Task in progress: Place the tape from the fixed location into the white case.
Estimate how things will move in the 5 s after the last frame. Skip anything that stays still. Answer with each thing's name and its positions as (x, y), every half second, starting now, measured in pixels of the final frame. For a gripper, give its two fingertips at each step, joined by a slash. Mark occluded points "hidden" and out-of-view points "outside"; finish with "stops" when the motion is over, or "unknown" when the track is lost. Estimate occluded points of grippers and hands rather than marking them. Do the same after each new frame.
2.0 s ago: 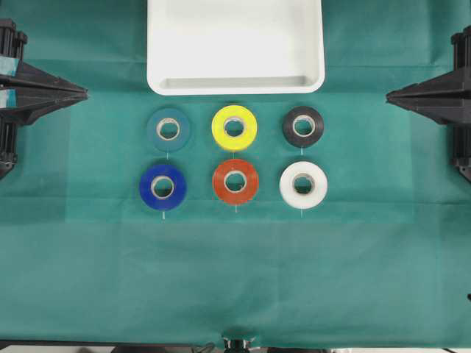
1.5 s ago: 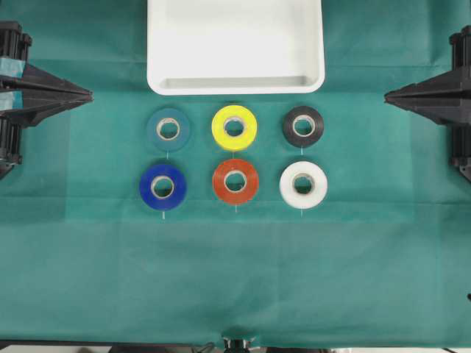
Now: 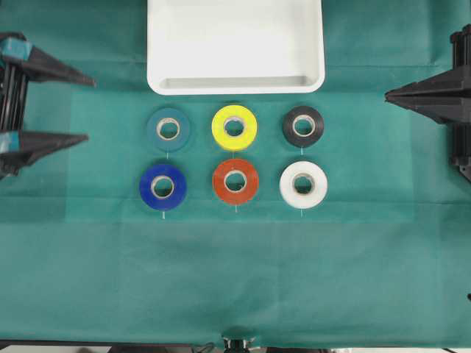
robot's left gripper: (96, 77)/(87, 145) (95, 95)/(81, 163) (112, 99)/(99, 167) (174, 100)/(164, 169) (260, 108)/(252, 178) (323, 117)/(316, 188) (349, 122)/(342, 193) (347, 123)/(340, 193) (345, 140)/(337, 205) (336, 149)/(327, 213) (342, 154)/(328, 217)

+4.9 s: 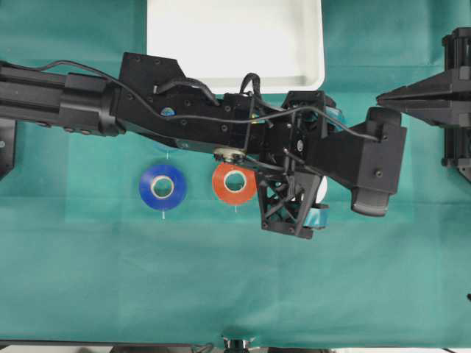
robot's left gripper: (342, 154)/(329, 217) (341, 153)/(328, 217) (338, 155)/(325, 218) (329, 159)/(317, 219) (318, 164)/(306, 219) (314, 171)/(303, 222) (309, 175)/(299, 223) (307, 181)/(297, 228) (306, 181)/(295, 227) (297, 197)/(295, 210) (295, 196)/(293, 209)

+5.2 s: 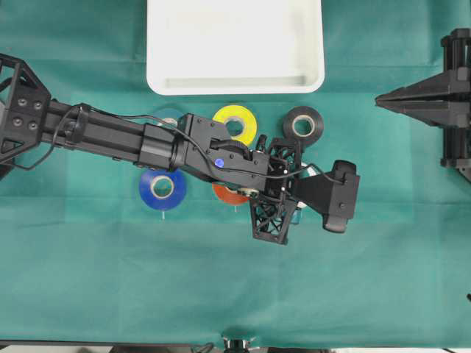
white tape roll: (301, 185) (301, 185) (303, 182) (305, 176) (307, 172) (308, 169) (308, 166) (309, 155) (292, 87) (268, 2) hidden
robot's left gripper: (296, 197)/(293, 209) (297, 196)/(294, 209) (301, 197)/(298, 210) (301, 189)/(298, 203) (308, 186)/(304, 202) (309, 178)/(305, 195) (310, 178)/(306, 196) (312, 175)/(308, 192) (297, 90)/(297, 107) (269, 11)/(272, 26) (266, 9)/(269, 24)

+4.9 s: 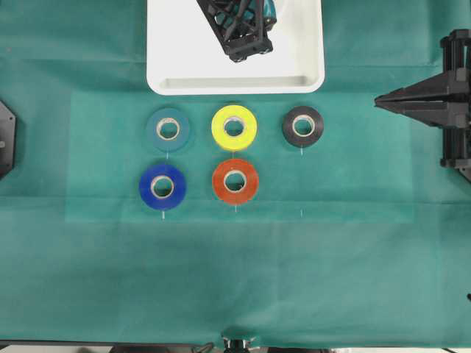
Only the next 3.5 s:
white tape roll: hidden hidden (234, 24) (224, 26) (227, 31) stops
robot's left gripper: (266, 9)/(269, 24) (264, 11)/(266, 27) (246, 33)/(249, 47) (228, 39)/(231, 51) (231, 44)/(234, 55) (232, 43)/(235, 54) (230, 30)/(240, 70) (226, 24)/(236, 66)

